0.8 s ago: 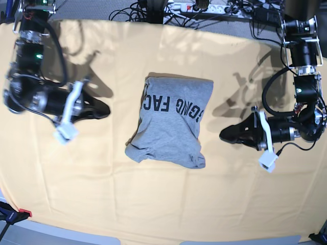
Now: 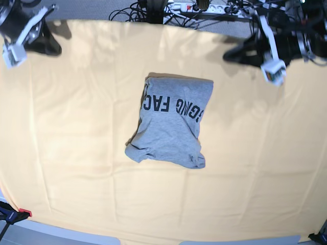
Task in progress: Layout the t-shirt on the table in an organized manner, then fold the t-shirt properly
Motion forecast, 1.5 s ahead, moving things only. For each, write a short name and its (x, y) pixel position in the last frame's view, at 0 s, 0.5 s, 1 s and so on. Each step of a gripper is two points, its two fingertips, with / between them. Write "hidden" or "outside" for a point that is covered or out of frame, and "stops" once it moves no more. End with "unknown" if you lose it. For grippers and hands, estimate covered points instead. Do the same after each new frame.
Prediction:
robot's left gripper: (226, 61)/(226, 60) outside outside (211, 17)/(211, 17)
robot's right gripper: (62, 55)/(61, 56) outside outside outside

